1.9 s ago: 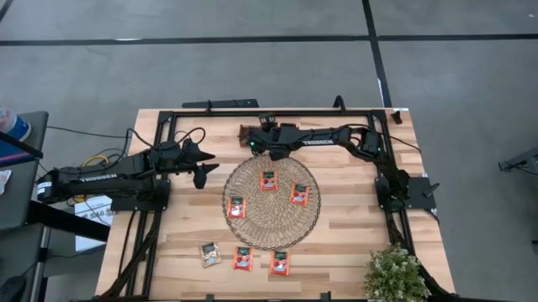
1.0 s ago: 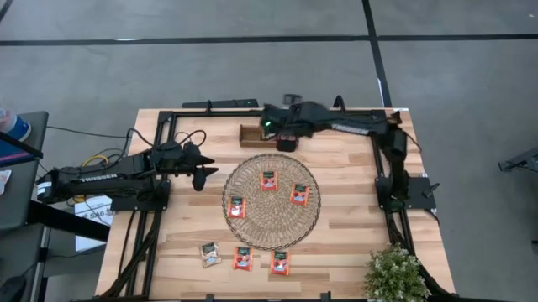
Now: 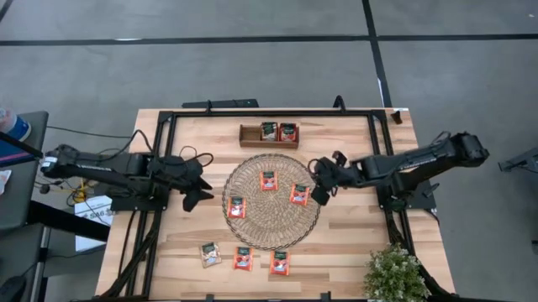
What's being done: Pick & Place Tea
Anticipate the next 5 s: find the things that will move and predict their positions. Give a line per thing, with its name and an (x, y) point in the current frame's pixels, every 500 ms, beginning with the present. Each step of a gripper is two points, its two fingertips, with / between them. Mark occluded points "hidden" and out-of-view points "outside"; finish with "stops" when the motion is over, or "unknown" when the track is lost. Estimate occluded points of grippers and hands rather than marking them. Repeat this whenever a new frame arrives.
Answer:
robot's left gripper: (213, 189)/(214, 197) (200, 212)/(204, 220) (202, 230)/(207, 238) (205, 231)/(208, 241) (203, 231)/(206, 240) (202, 231)/(205, 241) (202, 231)/(205, 241) (202, 232)/(205, 242) (207, 233)/(210, 242) (209, 236)/(211, 246) (208, 238)/(210, 248)
robot's right gripper: (312, 177)/(313, 174) (319, 174)/(321, 171) (330, 175)/(332, 171) (333, 182)/(335, 179) (332, 174)/(333, 172) (329, 158)/(330, 155) (325, 169)/(325, 166) (335, 159)/(335, 156) (345, 157)/(344, 154) stops

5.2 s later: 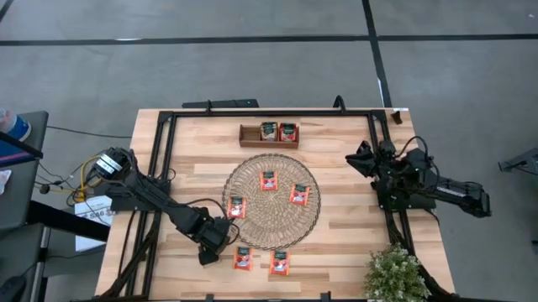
beige tea packet: hidden hidden hidden hidden hidden hidden (256, 133) hidden hidden (271, 130) (271, 131)
robot's left gripper: (209, 237)/(211, 247) (208, 237)/(210, 247) (213, 238)/(213, 239) (209, 238)/(209, 238) (200, 229)/(200, 229) (210, 200)/(210, 200) (227, 159)/(227, 159) (249, 143)/(249, 143) (267, 125)/(267, 125) (269, 121)/(269, 121) (268, 126)/(268, 126)

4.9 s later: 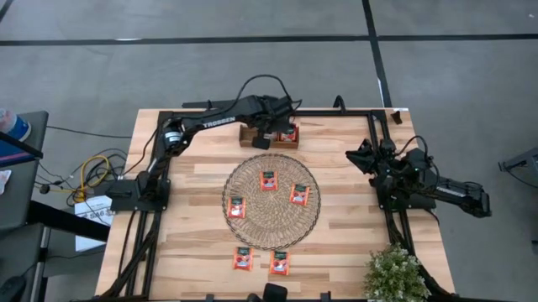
robot's left gripper: (269, 125)/(269, 125) (269, 127)/(269, 127) (269, 130)/(269, 130) (271, 129)/(271, 129) (271, 126)/(270, 130) (265, 127)/(265, 135) (256, 157)/(257, 165) (258, 190)/(259, 197) (245, 187)/(247, 193) (227, 179)/(228, 185) (208, 173)/(209, 179)
robot's right gripper: (346, 155)/(346, 153) (346, 156)/(345, 153) (345, 156)/(344, 154) (345, 156)/(344, 154) (345, 156)/(344, 154) (345, 156)/(345, 154) (346, 156)/(345, 154) (345, 156)/(344, 154) (337, 167)/(336, 165) (320, 176)/(320, 173) (303, 185)/(304, 182)

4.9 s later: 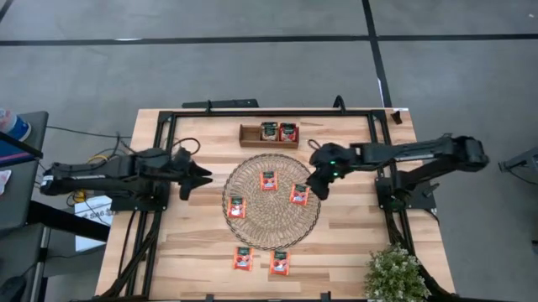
robot's left gripper: (213, 173)/(213, 180) (200, 172)/(200, 178) stops
robot's right gripper: (306, 184)/(307, 181) (300, 191)/(301, 188) (301, 191)/(302, 188) (299, 189)/(300, 186) (299, 190)/(300, 187) (297, 191)/(298, 188) (299, 190)/(299, 189) (299, 190)/(299, 190) (296, 186)/(296, 186) (298, 188)/(299, 184) (299, 190)/(302, 181)

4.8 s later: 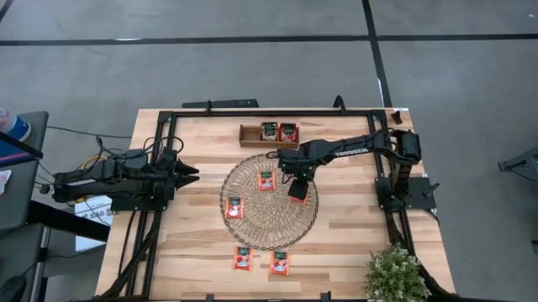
orange tea packet: (298, 194) (299, 194) (299, 193) hidden hidden hidden hidden hidden hidden (242, 139) (242, 141)
robot's left gripper: (200, 171)/(200, 178) (200, 172)/(200, 178) (200, 172)/(200, 178) (200, 172)/(200, 178) (200, 172)/(200, 178) (201, 172)/(201, 178) (201, 172)/(201, 178) (201, 172)/(201, 178) (206, 166)/(206, 173) (224, 161)/(224, 168) (226, 152)/(228, 164)
robot's right gripper: (298, 188)/(301, 180) (300, 195)/(302, 188) (301, 191)/(301, 190) (304, 183)/(304, 183) (290, 163)/(290, 163) (252, 126)/(252, 126) (243, 117)/(243, 117) (250, 119)/(250, 118) (244, 124)/(244, 124) (245, 133)/(245, 133) (245, 136)/(245, 136)

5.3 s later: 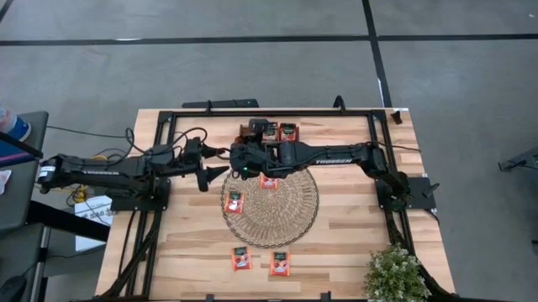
orange tea packet: (242, 142) (243, 142) (244, 143) (245, 146) (244, 151) (244, 152) (245, 149) (247, 141) (250, 133) stops
robot's left gripper: (226, 150)/(229, 166) (233, 142)/(239, 157) (238, 137)/(247, 152) (238, 135)/(246, 151) (239, 137)/(245, 150) (242, 144)/(243, 146) (243, 146)/(243, 146) (243, 141)/(243, 141) (252, 130)/(252, 130) stops
robot's right gripper: (244, 137)/(244, 137) (244, 137)/(244, 137) (246, 138)/(246, 138) (250, 140)/(250, 140) (245, 147)/(245, 147) (245, 147)/(245, 147) (246, 149)/(246, 147) (270, 142)/(271, 132) (287, 151)/(290, 143) (300, 143)/(304, 136) (312, 139)/(318, 132)

